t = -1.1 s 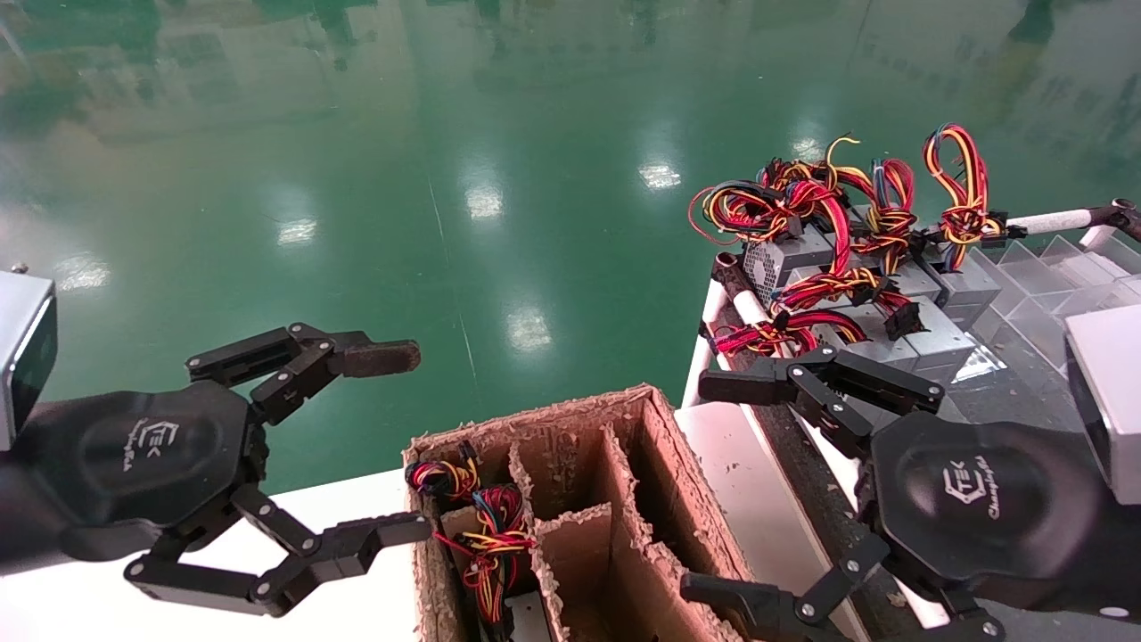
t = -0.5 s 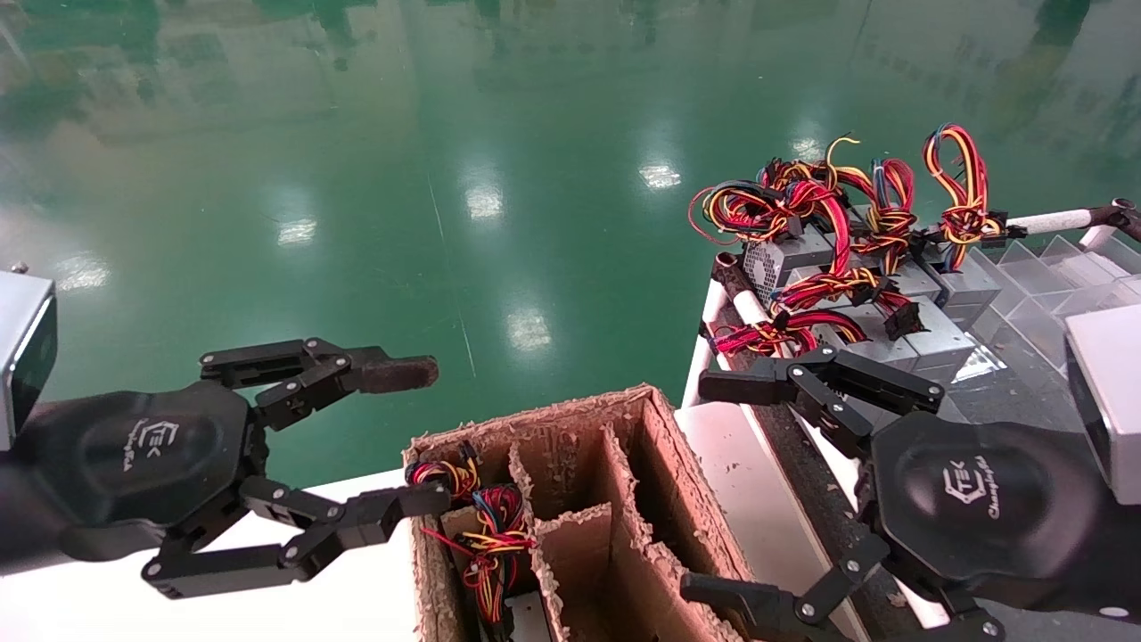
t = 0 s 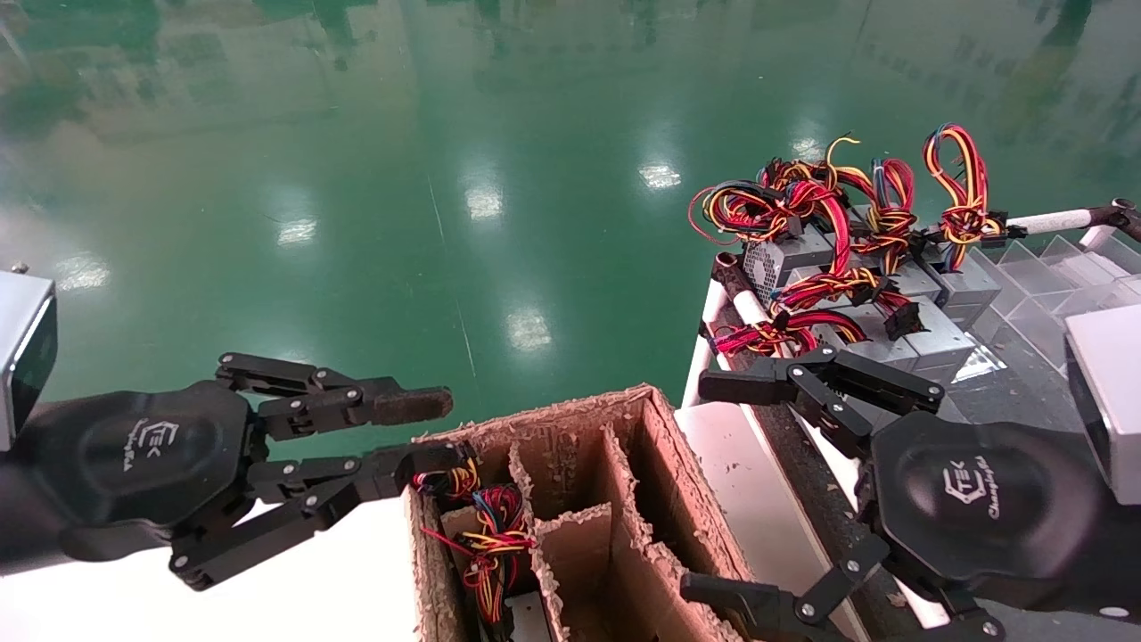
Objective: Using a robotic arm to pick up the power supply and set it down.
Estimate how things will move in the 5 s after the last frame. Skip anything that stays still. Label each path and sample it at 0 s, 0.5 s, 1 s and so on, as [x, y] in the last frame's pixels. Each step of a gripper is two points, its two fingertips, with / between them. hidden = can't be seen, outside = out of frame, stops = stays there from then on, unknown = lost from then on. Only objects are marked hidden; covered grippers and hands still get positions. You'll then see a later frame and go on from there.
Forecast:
grey power supply with bundled cables: [506, 585] [506, 585] [506, 585] [506, 585] [506, 585] [506, 585] [505, 585] [507, 580] [518, 557] [529, 534] [655, 478]
robot's left gripper: [452, 459]/[449, 390] [456, 432]/[455, 414] [456, 430]/[456, 416] [453, 453]/[451, 395] [437, 497]/[434, 363] [423, 521]/[421, 350] stops
robot's right gripper: [688, 584]/[698, 422] [688, 584]/[698, 422] [682, 561]/[696, 414] [581, 506]/[612, 418] [490, 550]/[524, 466] [474, 576]/[505, 497] [466, 563]/[488, 511] [466, 547]/[474, 527] [471, 539]/[474, 530] [511, 461]/[514, 451] [688, 250]/[691, 241]

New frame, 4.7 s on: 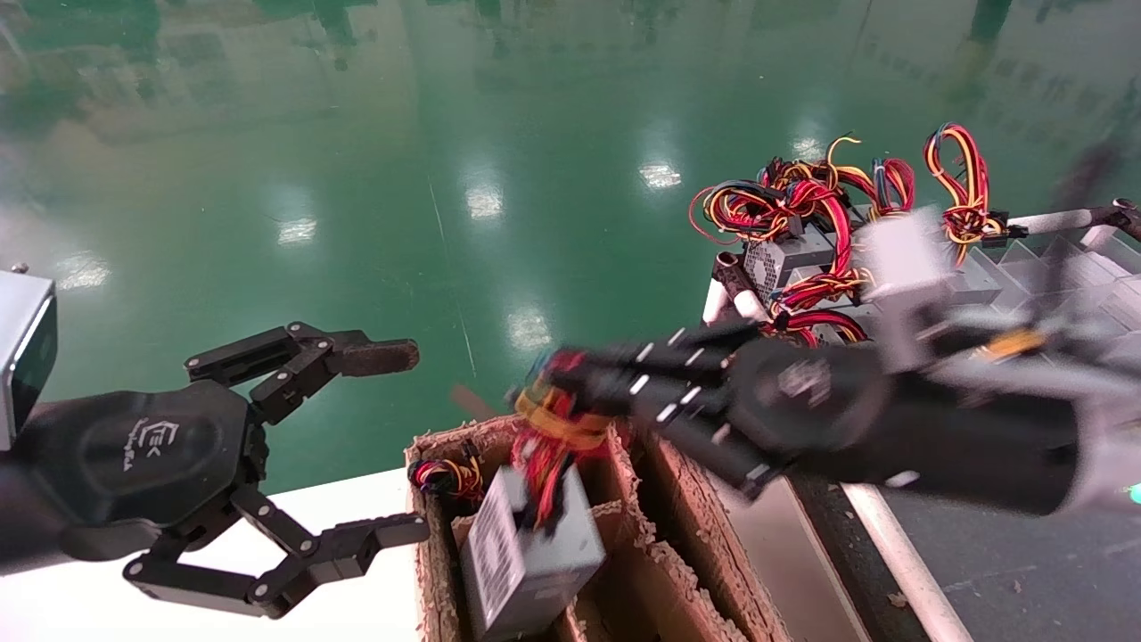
grey power supply with bundled cables: [533, 524] [736, 447] [938, 370] [1006, 381] [1040, 413] [1029, 395] [1008, 364] [986, 333] [991, 337] [998, 342] [1002, 344]
robot's right gripper: [557, 390]/[560, 381] [803, 172]/[806, 164] [1093, 125]/[1098, 118] outside outside [1139, 166]/outside [1069, 185]/[1075, 182] [1031, 199]/[1037, 196] [1026, 205]/[1037, 200] [1039, 187]/[1073, 173] [1055, 156]/[1115, 127]

